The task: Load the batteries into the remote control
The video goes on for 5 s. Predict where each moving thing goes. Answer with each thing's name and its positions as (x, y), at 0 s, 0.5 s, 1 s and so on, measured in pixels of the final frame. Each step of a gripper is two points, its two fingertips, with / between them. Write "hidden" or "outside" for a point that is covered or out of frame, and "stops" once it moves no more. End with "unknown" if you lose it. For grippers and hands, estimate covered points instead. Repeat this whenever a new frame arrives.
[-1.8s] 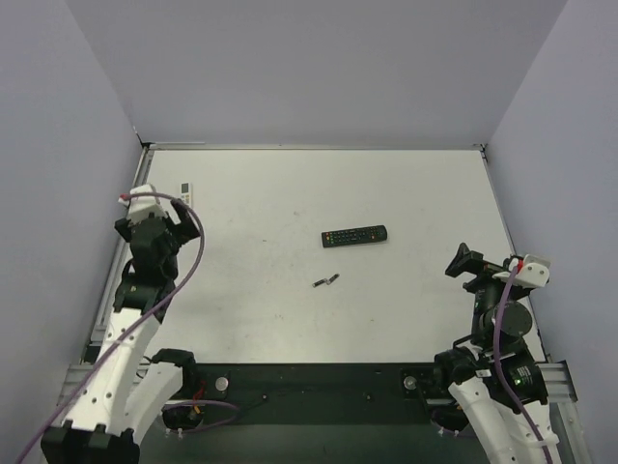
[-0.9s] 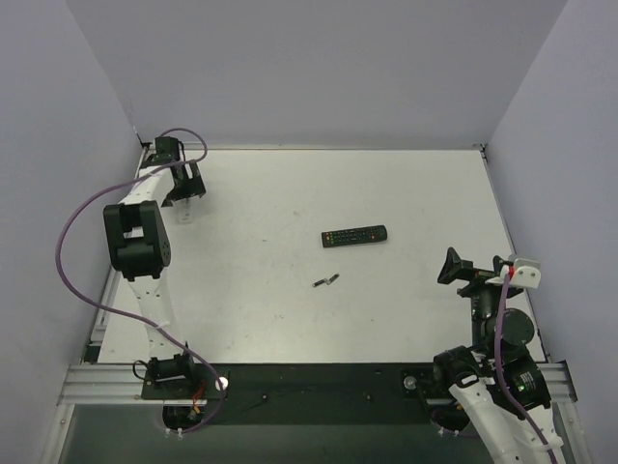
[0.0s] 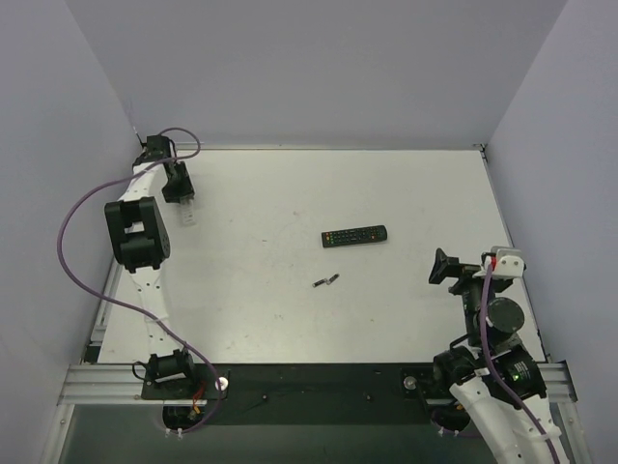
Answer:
white remote control: (185, 205) (226, 207) (271, 204) (290, 212) (285, 222) (280, 232) (275, 239) (271, 241) (269, 249) (268, 252) (271, 255)
robot's left gripper: (181, 202)/(193, 198) (224, 210)/(233, 203) (276, 204)/(278, 197) (294, 200)/(292, 194) (286, 204)/(286, 197) (256, 208)/(272, 202) (264, 229)/(278, 221) (270, 226)/(272, 223) (265, 237)/(269, 234) stops
robot's right gripper: (438, 248)/(479, 251) (380, 233)/(412, 228) (303, 230)/(318, 232) (286, 227)/(293, 230) (288, 238)/(291, 238) (289, 256)/(296, 250) (285, 260)/(292, 252) (282, 261)/(290, 254) (280, 272)/(303, 249) (283, 280)/(304, 258) (282, 271)/(302, 255)

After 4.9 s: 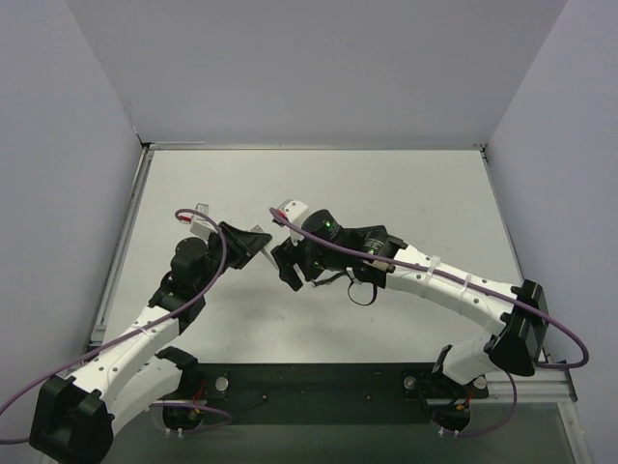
robot's left gripper: (266, 238)/(269, 235) (264, 241)/(266, 237) (258, 237)/(259, 233) (255, 237)/(255, 233) (254, 235)/(254, 231) (256, 239)/(256, 235) (256, 244)/(256, 239) stops
robot's right gripper: (282, 275)/(299, 257) (289, 264)/(315, 262) (275, 249)/(292, 256) (274, 254)/(280, 258) (276, 251)/(281, 255) (276, 254)/(293, 261) (283, 256)/(305, 251) (290, 285)/(307, 263) (289, 279)/(301, 261) (290, 278)/(297, 266) (291, 278)/(295, 272)

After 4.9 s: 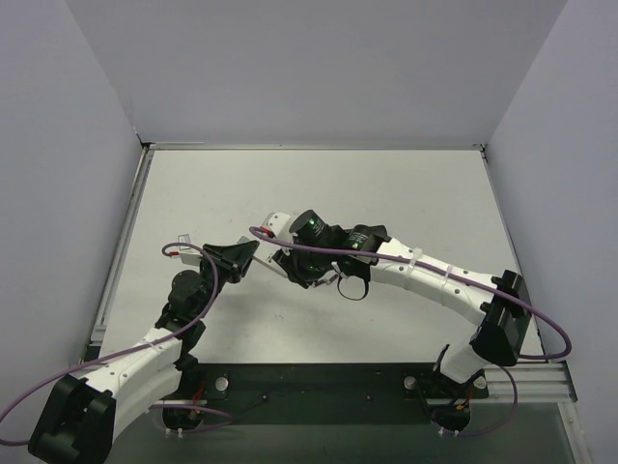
white remote control: (266, 256) (262, 257) (253, 258) (249, 265) (246, 270) (248, 272) (250, 277) stops
white battery cover: (281, 267) hidden hidden hidden hidden (376, 291) stops
robot's left gripper: (256, 246)/(256, 241) (255, 246)/(255, 242) (238, 244)/(240, 240) (238, 253)/(240, 250) (237, 258)/(239, 255) (238, 259)/(240, 257) (243, 263)/(245, 261) stops
robot's right gripper: (291, 277)/(294, 272) (304, 285)/(308, 279) (358, 289)/(363, 287) (372, 301)/(378, 300) (361, 302)/(381, 300) (342, 279)/(364, 275) (324, 283)/(339, 272) (322, 284)/(337, 274) (325, 286)/(334, 273) (325, 289)/(333, 275) (328, 289)/(333, 282)

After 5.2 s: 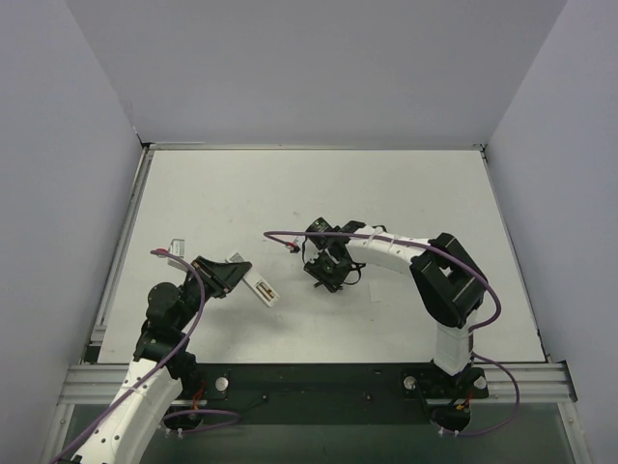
white remote control: (254, 279) (253, 279) (255, 279) (261, 275) (265, 269) stops
robot's left gripper: (246, 264)/(249, 262) (247, 264)/(249, 263) (249, 264)/(252, 262) (255, 258)/(258, 257) (262, 251)/(263, 250) stops
robot's right gripper: (331, 290)/(334, 285) (327, 293)/(329, 291) (329, 296)/(330, 295) (305, 261)/(306, 261) (272, 264)/(273, 264) (272, 268)/(272, 267) stops

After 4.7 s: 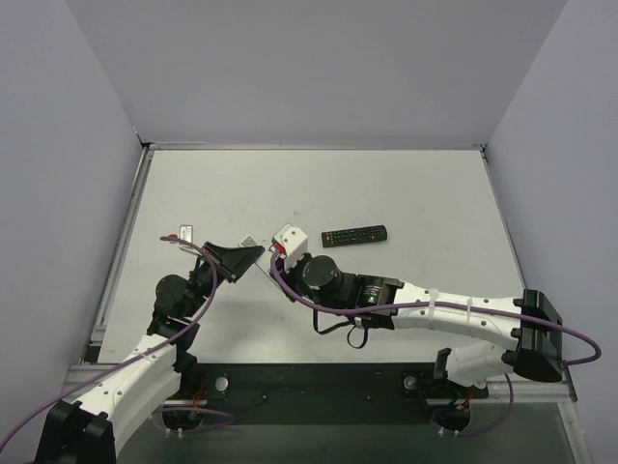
robot's left gripper: (261, 247)/(262, 246) (260, 248)/(261, 246) (260, 248)/(261, 247) (260, 248)/(261, 247) (260, 249)/(261, 247) (260, 248)/(261, 246) (262, 249)/(262, 247) (268, 246)/(269, 245) (272, 246)/(273, 245) stops
robot's right gripper: (272, 271)/(272, 270) (275, 272)/(275, 271) (274, 274)/(274, 273) (273, 274)/(275, 272) (272, 276)/(275, 273) (267, 285)/(281, 267) (280, 287)/(293, 250) (293, 278)/(295, 248) (282, 279)/(280, 265) (278, 278)/(276, 269) (278, 280)/(277, 275)

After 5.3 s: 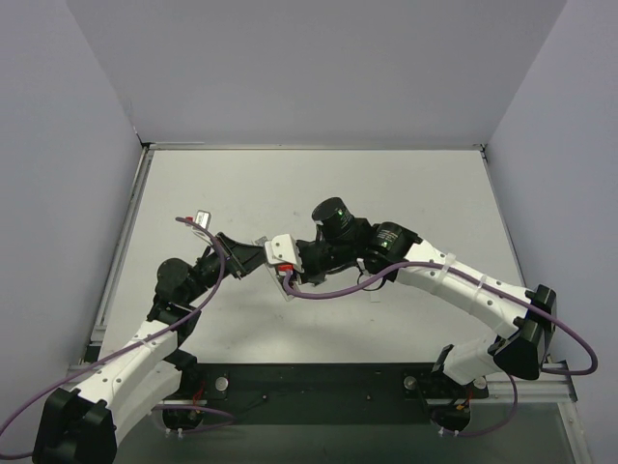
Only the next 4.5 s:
white remote control: (275, 268) (275, 269) (274, 269) (272, 271) (267, 274) (264, 278) stops
small black battery: (283, 282) hidden hidden hidden hidden (272, 293) stops
robot's left gripper: (275, 249)/(275, 248) (275, 250)/(275, 249) (274, 250)/(275, 249) (271, 250)/(273, 249) (264, 257)/(267, 255) (258, 261)/(262, 260) stops
robot's right gripper: (278, 279)/(277, 277) (277, 279)/(277, 279) (280, 289)/(280, 289) (283, 296)/(281, 288) (305, 288)/(313, 260) (324, 278)/(337, 259) (316, 278)/(323, 264) (314, 286)/(319, 273) (313, 290)/(319, 278) (315, 290)/(320, 278)

